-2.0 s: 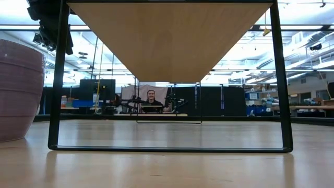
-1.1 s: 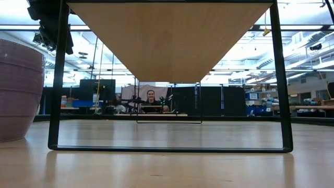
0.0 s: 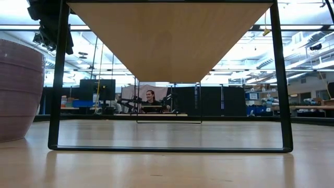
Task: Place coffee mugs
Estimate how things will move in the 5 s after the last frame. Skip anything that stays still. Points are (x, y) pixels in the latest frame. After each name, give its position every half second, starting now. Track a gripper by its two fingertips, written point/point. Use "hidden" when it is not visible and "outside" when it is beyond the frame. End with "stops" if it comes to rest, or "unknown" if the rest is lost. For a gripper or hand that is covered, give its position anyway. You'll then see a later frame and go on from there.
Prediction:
pink and white ceramic mug: (13, 90) (13, 90) (13, 90) (13, 90) (13, 90) (13, 90) (13, 90) (13, 90) (13, 90) (12, 89) (19, 86)
left gripper: (70, 54)/(56, 48) (70, 54)/(56, 48) (70, 54)/(56, 48) (70, 53)/(57, 48) (75, 42)/(57, 39) (72, 36)/(54, 33) (62, 53)/(47, 47) (53, 68)/(39, 61) (47, 79)/(29, 72) (32, 78)/(18, 76) (27, 78)/(13, 77)
right gripper: outside outside outside outside outside outside (269, 30)/(275, 31) (269, 33)/(275, 34) (268, 34)/(273, 36) (258, 29)/(263, 31) (258, 29)/(263, 31)

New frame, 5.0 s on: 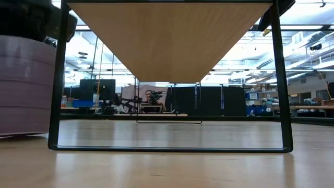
pink and white ceramic mug: (19, 86) (18, 94) (18, 95) (18, 95) (18, 95) (18, 95) (18, 95) (18, 95) (18, 95) (26, 94) (49, 85)
left gripper: (27, 78)/(13, 77) (21, 84)/(9, 83) (20, 84)/(8, 83) (19, 83)/(7, 82) (15, 79)/(4, 78) (22, 68)/(13, 67) (61, 51)/(53, 47) (65, 60)/(52, 57) (44, 78)/(34, 76) (45, 86)/(35, 85) (53, 81)/(42, 80)

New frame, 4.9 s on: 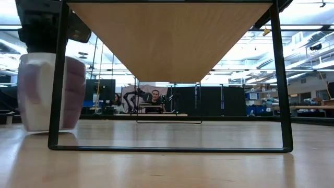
pink and white ceramic mug: (51, 91) (39, 59) hidden hidden hidden hidden hidden hidden hidden hidden hidden
left gripper: (55, 88)/(44, 88) (46, 52)/(33, 49) outside outside outside outside outside outside outside outside outside

